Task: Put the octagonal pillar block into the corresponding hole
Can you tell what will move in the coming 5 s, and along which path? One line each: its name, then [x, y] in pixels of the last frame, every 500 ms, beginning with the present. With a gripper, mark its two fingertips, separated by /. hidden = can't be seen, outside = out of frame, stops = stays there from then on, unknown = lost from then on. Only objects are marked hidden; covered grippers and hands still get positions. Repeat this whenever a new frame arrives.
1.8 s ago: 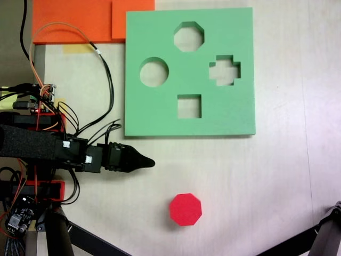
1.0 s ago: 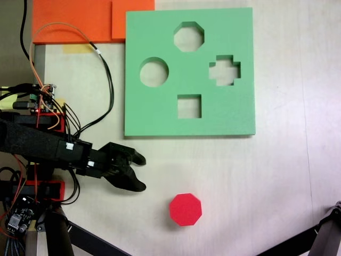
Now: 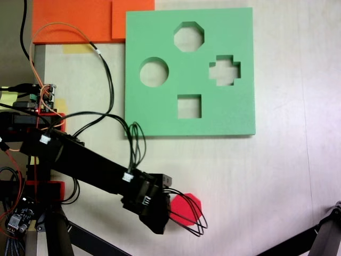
red octagonal block: [185, 210] [185, 210] [185, 210] [180, 205] [174, 200] [177, 118] [184, 46] [189, 28] [185, 28] [185, 31] [187, 33]
black robot gripper: [165, 194]/[160, 225] [185, 193]/[182, 225] [188, 193]/[184, 227] [182, 189]/[178, 221] [177, 186]/[172, 214] [173, 104]/[171, 134] [175, 33]/[174, 63] [181, 17]/[181, 47] [177, 17]/[176, 47] [178, 20]/[175, 50] [181, 22]/[177, 51]

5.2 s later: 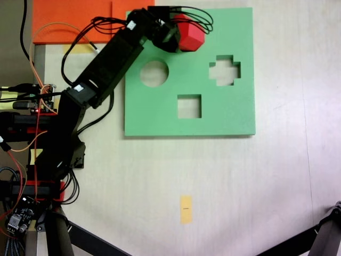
black robot gripper: [181, 21]/[177, 51] [180, 21]/[177, 51] [180, 21]/[177, 51] [179, 20]/[174, 50] [181, 21]/[176, 51] [186, 19]/[184, 50] [187, 18]/[189, 49] [186, 17]/[192, 48] [184, 20]/[188, 55] [173, 24]/[184, 64] [168, 70]/[183, 104]

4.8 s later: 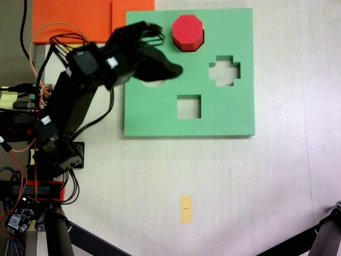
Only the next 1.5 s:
black robot gripper: [161, 29]/[182, 70] [179, 131]/[185, 155] [168, 170]/[169, 178] [154, 169]/[155, 170]

